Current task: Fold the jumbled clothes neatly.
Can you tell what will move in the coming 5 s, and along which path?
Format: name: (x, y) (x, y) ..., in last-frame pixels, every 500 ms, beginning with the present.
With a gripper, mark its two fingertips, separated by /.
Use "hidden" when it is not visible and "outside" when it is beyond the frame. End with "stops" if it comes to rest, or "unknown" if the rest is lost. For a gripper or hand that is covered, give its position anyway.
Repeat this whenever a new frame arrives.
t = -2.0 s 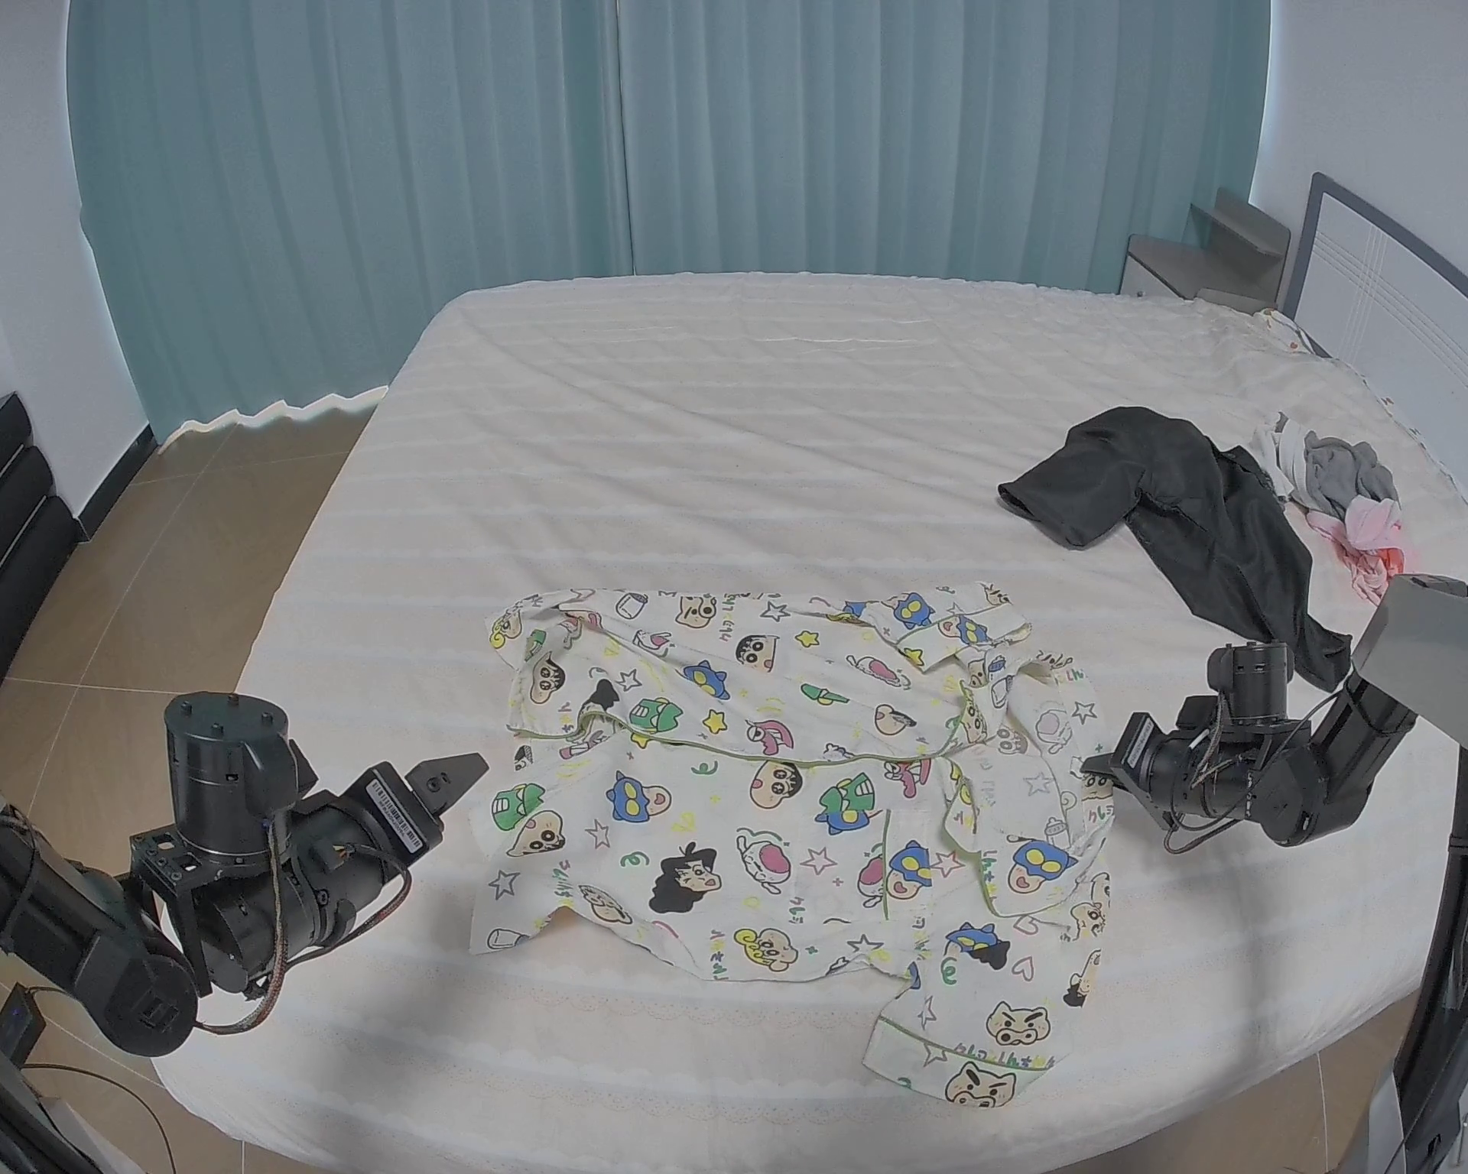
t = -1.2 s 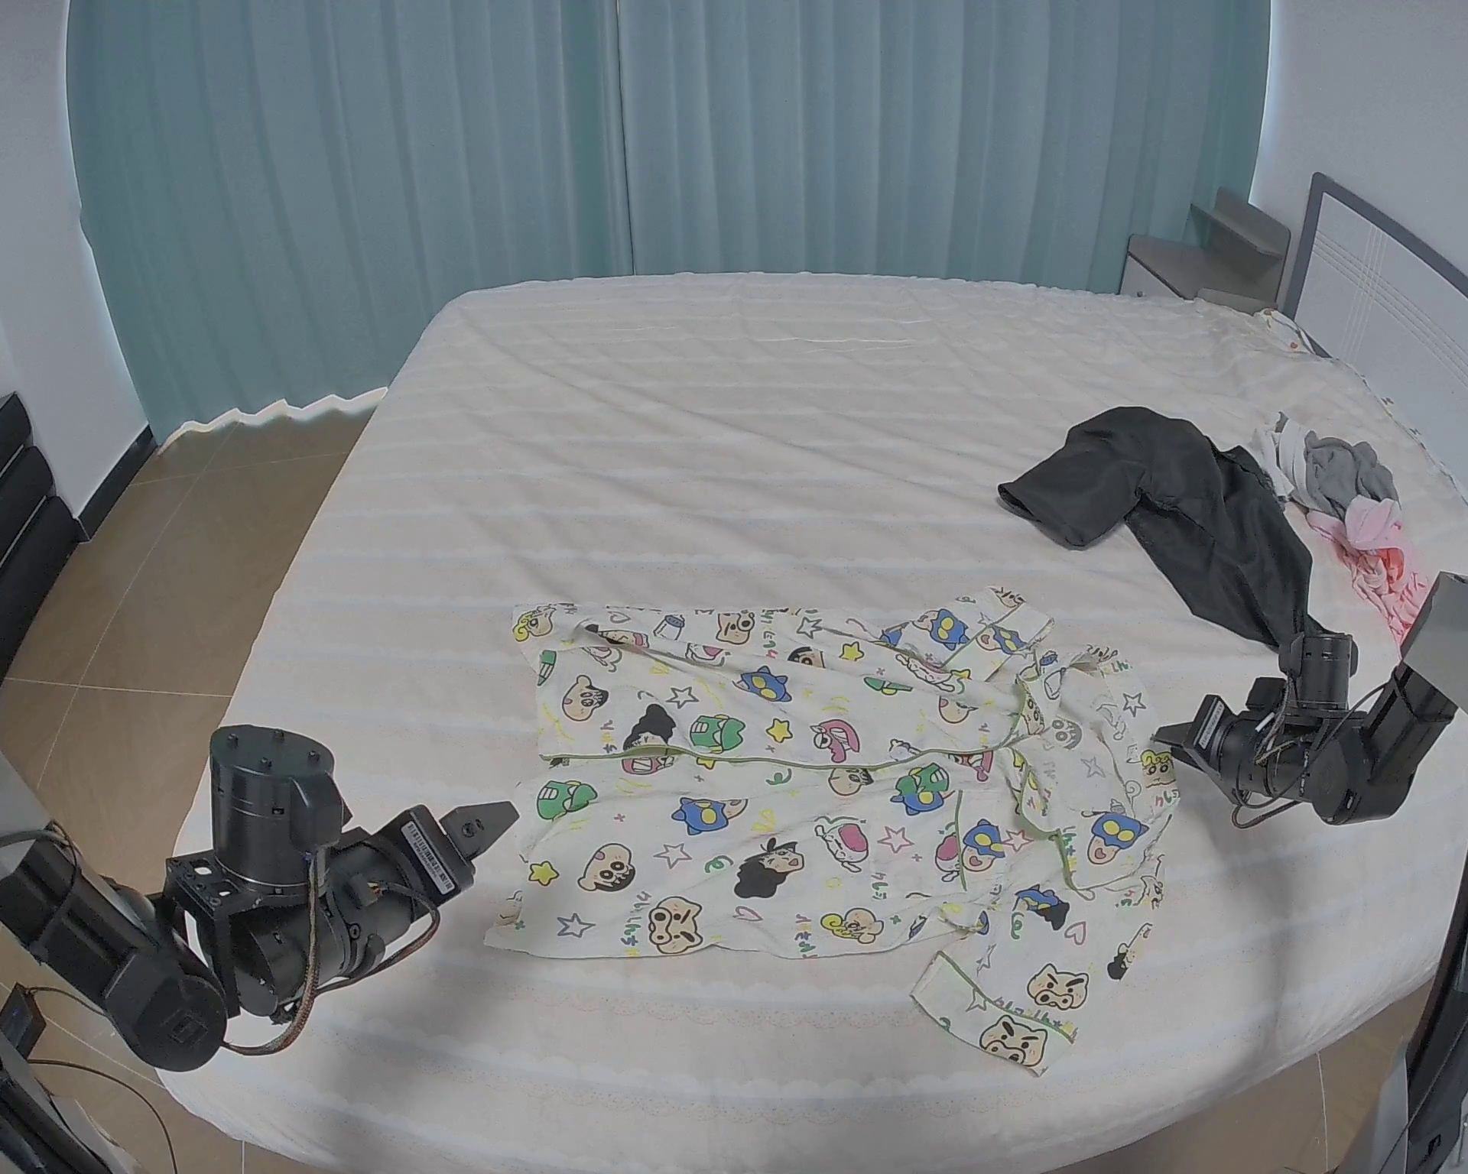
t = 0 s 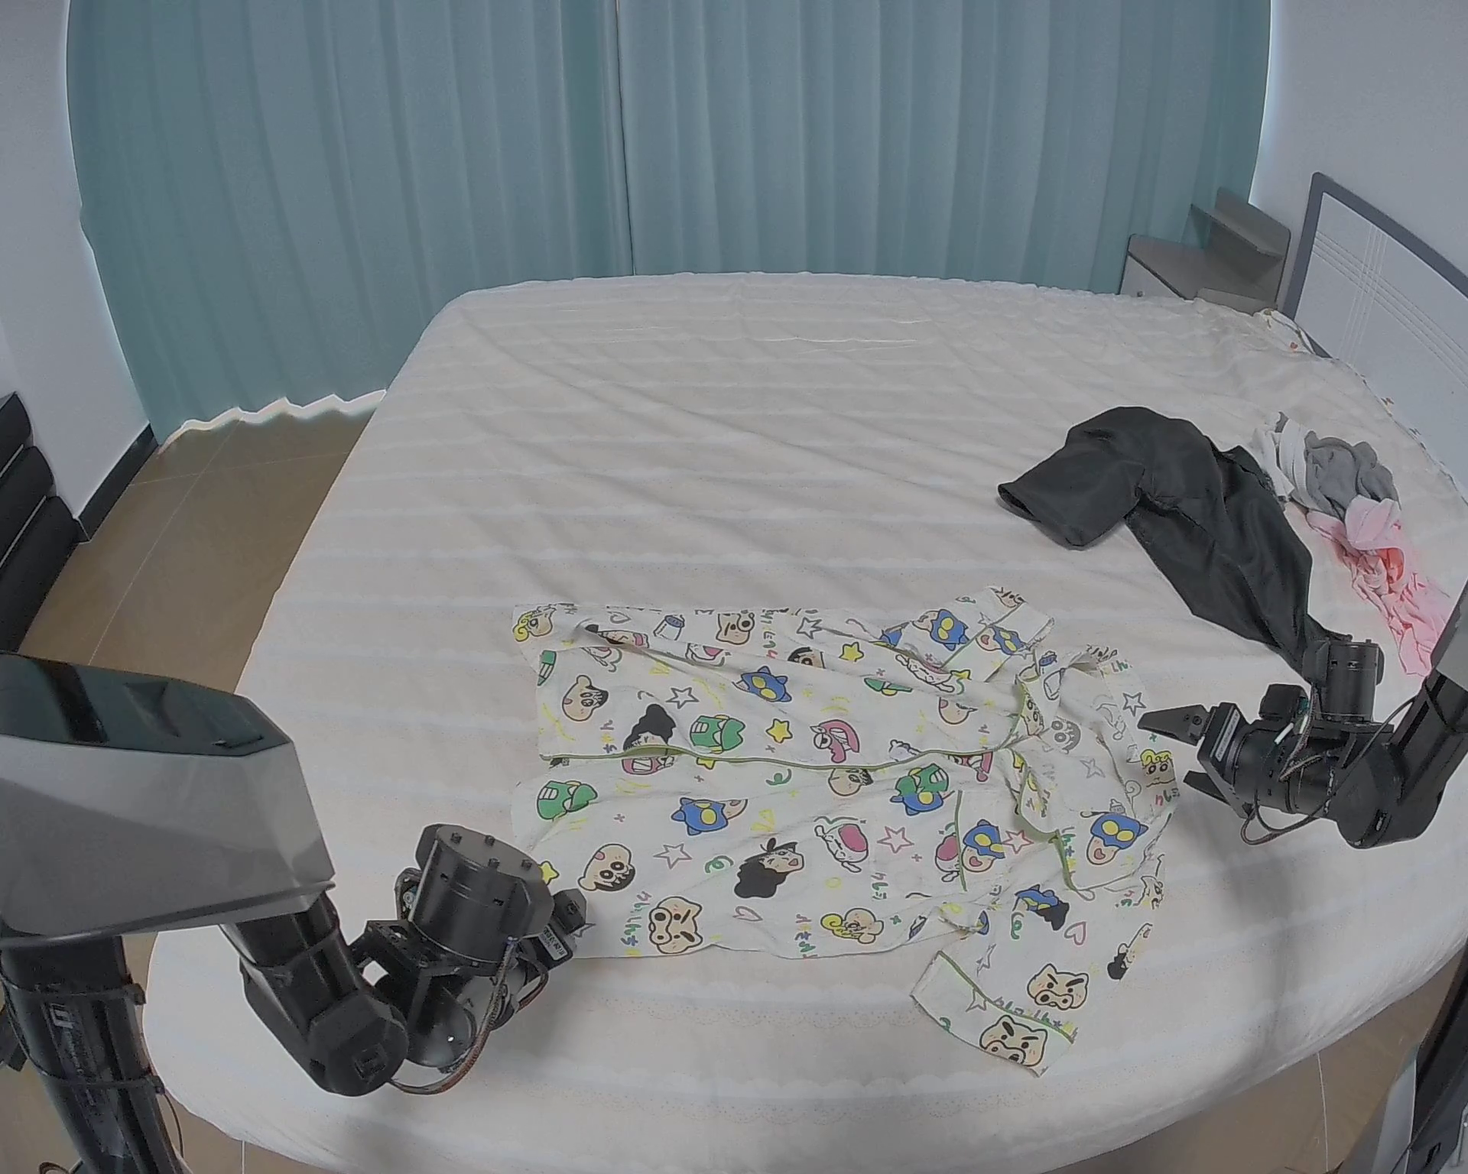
white cartoon-print pajama shirt: (853, 798) (852, 799) (849, 800) (846, 800) (846, 800) (846, 802) (840, 811) (828, 833) (812, 861) (806, 883) (805, 886)
robot's left gripper: (477, 949)/(571, 893) (521, 924)/(556, 904) (521, 926)/(526, 924) (512, 926)/(517, 923) (515, 925)/(520, 922) (514, 927)/(519, 925) (508, 959)/(513, 957) (476, 1006)/(481, 1004) (463, 1067)/(468, 1066) (457, 1094)/(462, 1093) (448, 1103)/(455, 1102)
robot's right gripper: (1144, 712)/(1188, 765) (1138, 715)/(1183, 767) (1132, 774)/(1181, 825) (1049, 939)/(1115, 967) (1014, 999)/(1094, 1013) (1044, 1009)/(1055, 1011) (1080, 1033)/(1084, 1033) (1117, 1066)/(1121, 1066) (1125, 1094)/(1128, 1093) (1131, 1118)/(1135, 1117) (1131, 1125)/(1136, 1123)

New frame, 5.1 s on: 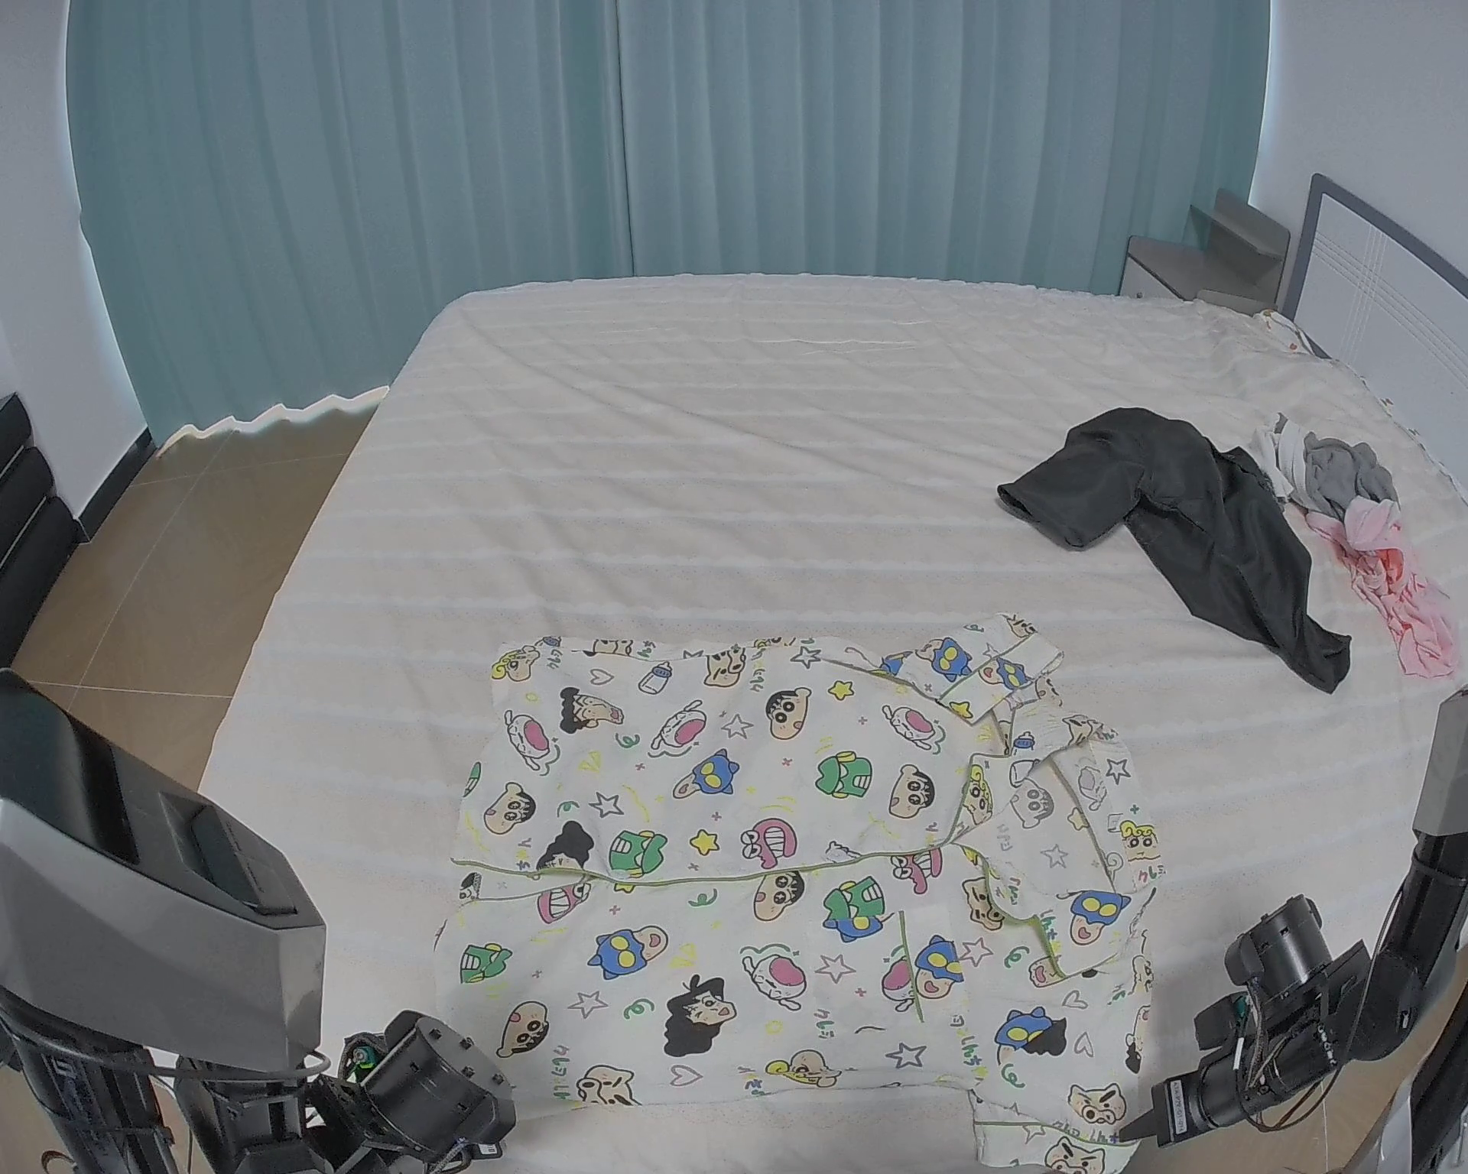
white cartoon-print pajama shirt: (805, 885) (805, 885) (805, 885) (805, 885) (805, 885) (805, 885) (805, 884) (805, 883) (811, 864) (820, 841) (821, 847)
robot's left gripper: (438, 1104)/(463, 1102) (388, 1078)/(498, 1057) (365, 948)/(460, 894) (435, 932)/(519, 863) (462, 940)/(542, 868) (463, 952)/(545, 883) (463, 956)/(546, 887) stops
robot's right gripper: (1125, 1127)/(1143, 1122) (1103, 1083)/(1188, 1062) (1097, 708)/(1163, 763) (942, 596)/(1008, 674) (912, 640)/(987, 700) (904, 629)/(977, 687) (902, 523)/(971, 580) (900, 619)/(971, 665) (923, 501)/(997, 559) (949, 375)/(1021, 443) (933, 440)/(1012, 499)

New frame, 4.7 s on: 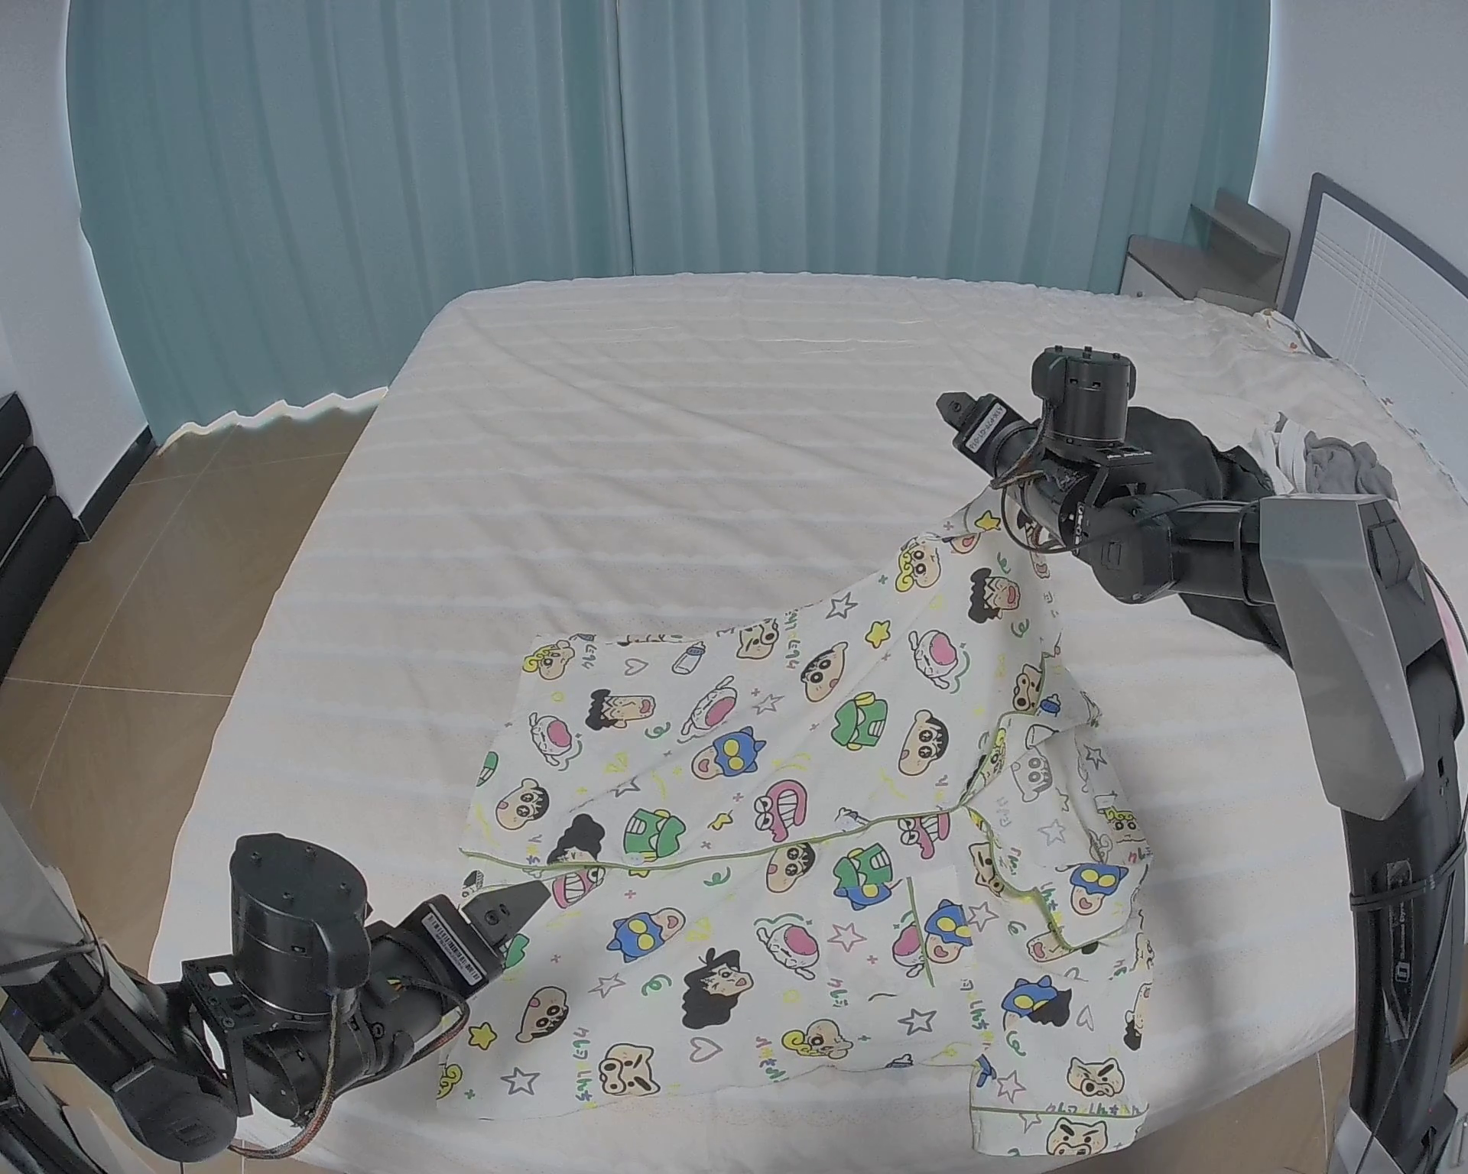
white cartoon-print pajama shirt: (823, 835) (819, 856) (817, 869) (816, 877) (814, 907) (815, 931) stops
robot's right gripper: (946, 394)/(1022, 457) (936, 465)/(1014, 526) (958, 564)/(1040, 619) (975, 583)/(1059, 638) (985, 612)/(1067, 664) (933, 609)/(1005, 678) (911, 618)/(975, 688) (919, 535)/(977, 605) (915, 562)/(980, 622) (959, 552)/(1032, 602) (989, 676)/(1062, 707)

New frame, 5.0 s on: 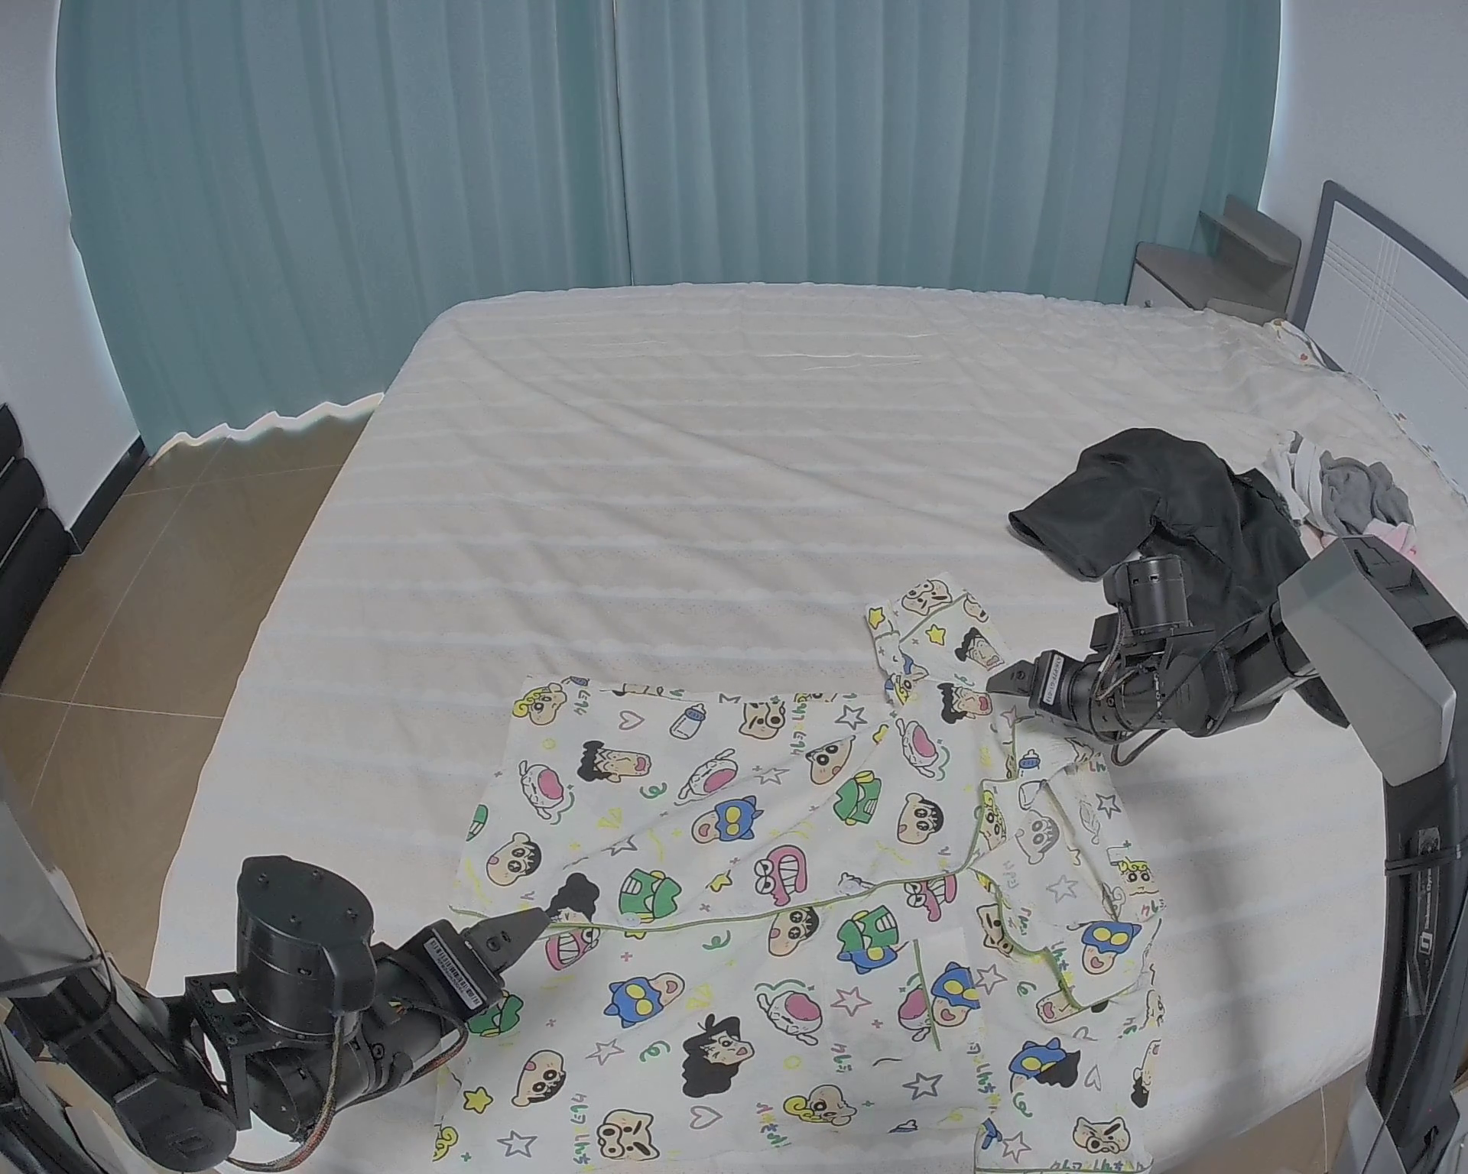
robot's left gripper: (451, 978)/(536, 915) (452, 979)/(537, 916) (452, 978)/(536, 915) (441, 945)/(532, 886) (439, 791)/(542, 754) (457, 765)/(545, 746) (476, 775)/(557, 755) (529, 778)/(540, 775) (481, 763)/(484, 762) (445, 741)/(448, 740) (426, 706)/(429, 704)
robot's right gripper: (989, 676)/(1062, 707) (1021, 693)/(1031, 697) (1066, 678)/(1069, 680) (1071, 686)/(1106, 708) (1069, 691)/(1133, 738) (1087, 736)/(1156, 779) (1086, 753)/(1150, 798) (1081, 759)/(1145, 804) (1096, 770)/(1160, 812) (1101, 782)/(1165, 824) (1104, 797)/(1166, 839)

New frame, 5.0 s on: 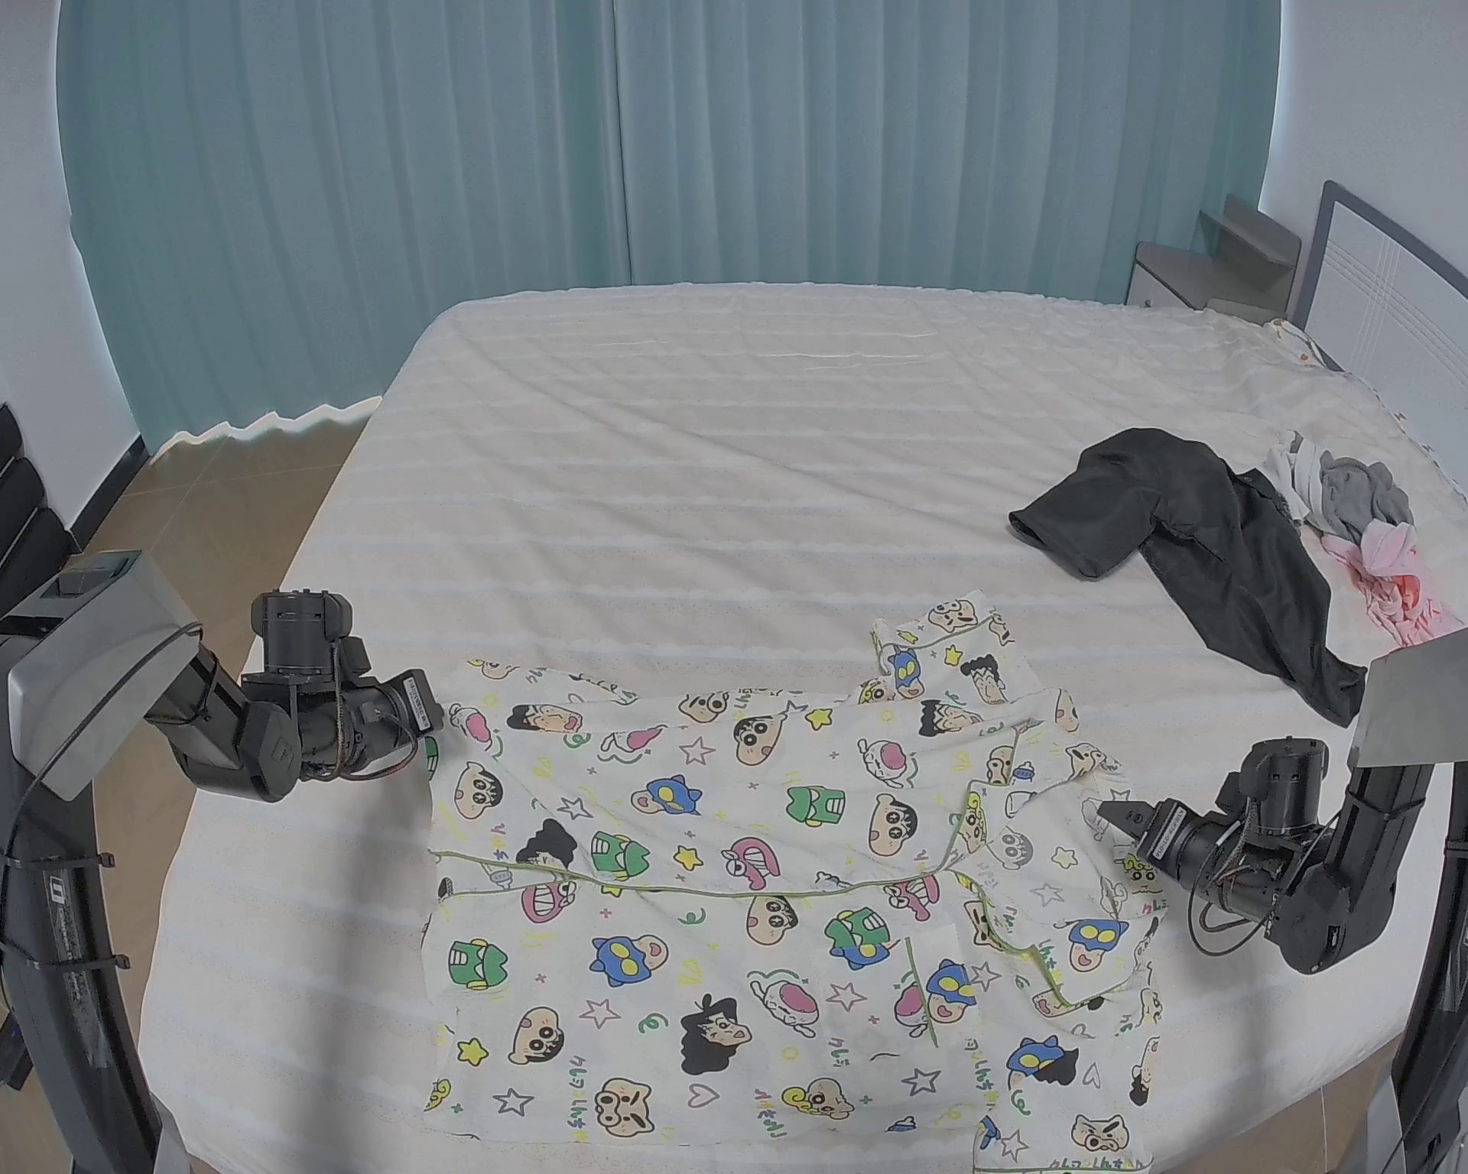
white cartoon-print pajama shirt: (796, 906) (798, 906) (798, 906) (797, 858) (795, 825) (794, 809) stops
robot's left gripper: (426, 706)/(429, 704) (409, 721)/(448, 701) (381, 784)/(457, 745) (373, 909)/(455, 876) (397, 985)/(483, 930) (428, 1019)/(523, 968) (447, 1032)/(549, 988) (453, 1006)/(533, 969) (478, 1002)/(483, 1000) (449, 1012)/(453, 1010) (462, 1009)/(467, 1007)
robot's right gripper: (1104, 797)/(1166, 839) (1102, 802)/(1165, 844) (1101, 825)/(1166, 863) (1094, 880)/(1162, 912) (1085, 888)/(1156, 918) (1073, 892)/(1147, 922) (1073, 894)/(1146, 923) (1072, 895)/(1145, 924) (1075, 905)/(1149, 932) (1059, 982)/(1142, 997) (1040, 1020)/(1128, 1014)

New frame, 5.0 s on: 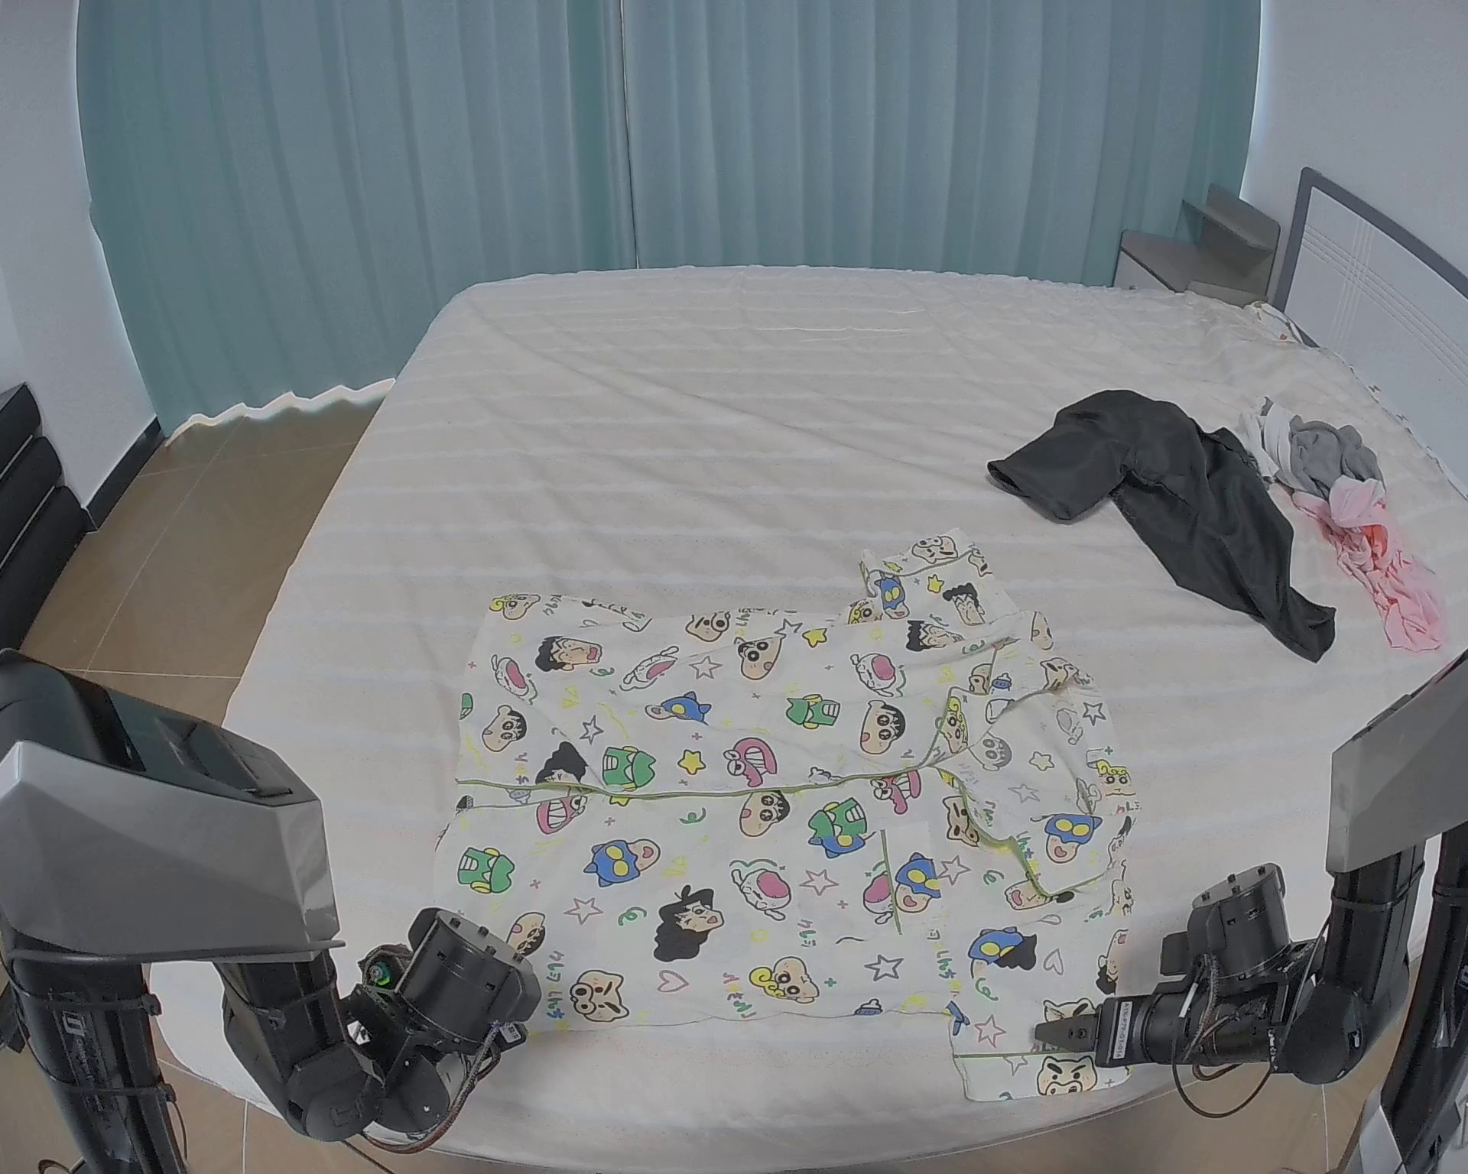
white cartoon-print pajama shirt: (787, 814) (787, 814) (788, 816) (789, 829) (787, 853) (787, 863) (789, 862) (799, 818) (803, 789) stops
robot's left gripper: (462, 1009)/(467, 1007) (468, 1006)/(472, 1004) (468, 1007)/(472, 1005) (453, 1029)/(458, 1028) (435, 1067)/(440, 1066) (422, 1090)/(427, 1090) (441, 1042)/(446, 1040) (430, 905)/(435, 903) (438, 834)/(442, 831) (450, 814)/(455, 811) (409, 828)/(495, 765)
robot's right gripper: (1040, 1020)/(1128, 1014) (1039, 1050)/(1107, 1034) (1077, 1059)/(1081, 1058) (1105, 1090)/(1109, 1089) (1122, 1104)/(1127, 1103) (1136, 1138)/(1140, 1136) (1125, 1078)/(1129, 1077) (1131, 923)/(1135, 924) (1117, 828)/(1120, 829) (1091, 803)/(1095, 805) (1092, 793)/(1095, 795)

